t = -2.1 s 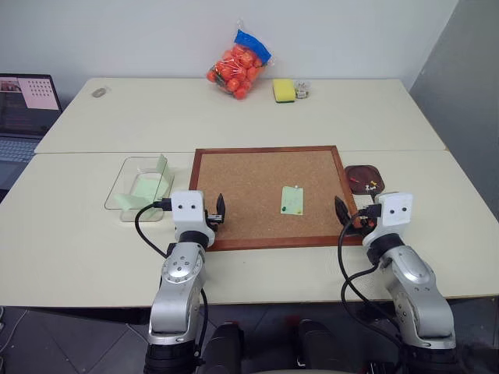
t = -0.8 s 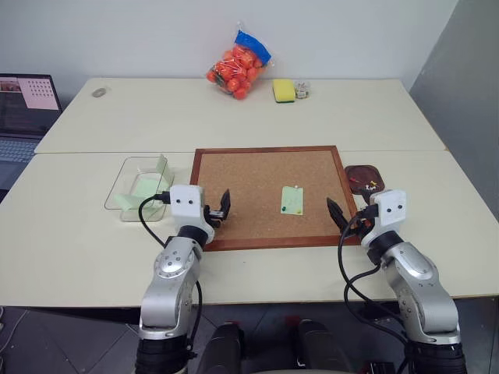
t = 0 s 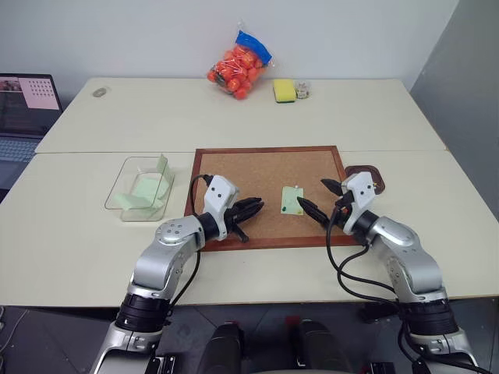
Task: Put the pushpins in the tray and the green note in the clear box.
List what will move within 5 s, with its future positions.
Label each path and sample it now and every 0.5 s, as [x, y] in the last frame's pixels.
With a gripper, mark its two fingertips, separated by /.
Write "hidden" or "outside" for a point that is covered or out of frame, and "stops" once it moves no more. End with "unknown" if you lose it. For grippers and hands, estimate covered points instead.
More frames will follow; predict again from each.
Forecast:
right gripper: [297, 197]/[320, 180] [287, 193]/[310, 176] [282, 194]/[304, 177] [282, 192]/[298, 180] [289, 187]/[294, 183] [290, 181]/[292, 178] [293, 169]/[296, 166] [341, 160]/[344, 158] [358, 164]/[373, 163] [338, 174]/[361, 166] [310, 184]/[334, 168]

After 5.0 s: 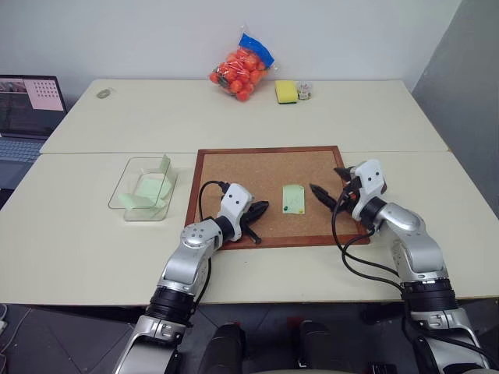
yellow pushpin: [299, 212] [299, 212] [299, 212] hidden hidden hidden hidden hidden hidden hidden [366, 183]
right gripper: [310, 184]/[334, 168] [287, 214]/[306, 192] [287, 217]/[300, 201] [291, 210]/[295, 205] [293, 206]/[294, 204] [306, 190]/[308, 188] [358, 163]/[360, 161] [369, 168]/[372, 168] [361, 169]/[379, 167] [331, 180]/[353, 172] [297, 194]/[318, 178]

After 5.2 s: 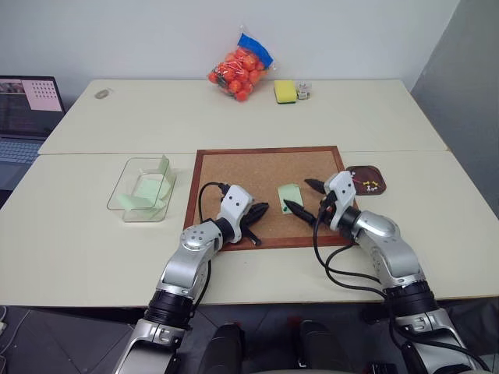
green paper note: [291, 199] [291, 199] [290, 199] [290, 199] [289, 201] [288, 206] [292, 202] [297, 190] [294, 187] [294, 188] [290, 187]
left gripper: [267, 203]/[269, 206] [267, 204]/[269, 206] [267, 204]/[269, 206] [267, 204]/[269, 206] [268, 203]/[270, 207] [269, 202]/[272, 208] [270, 197]/[280, 207] [274, 187]/[294, 202] [280, 180]/[300, 194] [285, 182]/[296, 188] [286, 185]/[288, 186]
right gripper: [283, 199]/[304, 180] [278, 209]/[293, 192] [274, 212]/[282, 201] [278, 208]/[280, 204] [281, 202]/[282, 200] [284, 195]/[285, 192] [288, 183]/[290, 181] [291, 170]/[293, 168] stops

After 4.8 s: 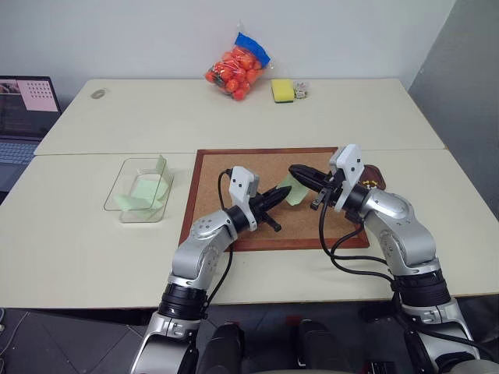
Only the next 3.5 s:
green paper note: [294, 188] [284, 187] [289, 189] [298, 192] [302, 193] [297, 188] [246, 175] [143, 162]
left gripper: [288, 185]/[292, 187] [281, 184]/[284, 185] [287, 186]/[289, 188] [295, 189]/[297, 190] [299, 190]/[302, 192] [293, 185]/[295, 187] [243, 172]/[246, 173] [141, 157]/[144, 157]
right gripper: [288, 169]/[290, 167] [291, 168]/[292, 165] [327, 157]/[329, 154] [356, 159]/[362, 156] [362, 164]/[375, 160] [346, 163]/[375, 152] [320, 166]/[345, 149] [275, 186]/[294, 161]

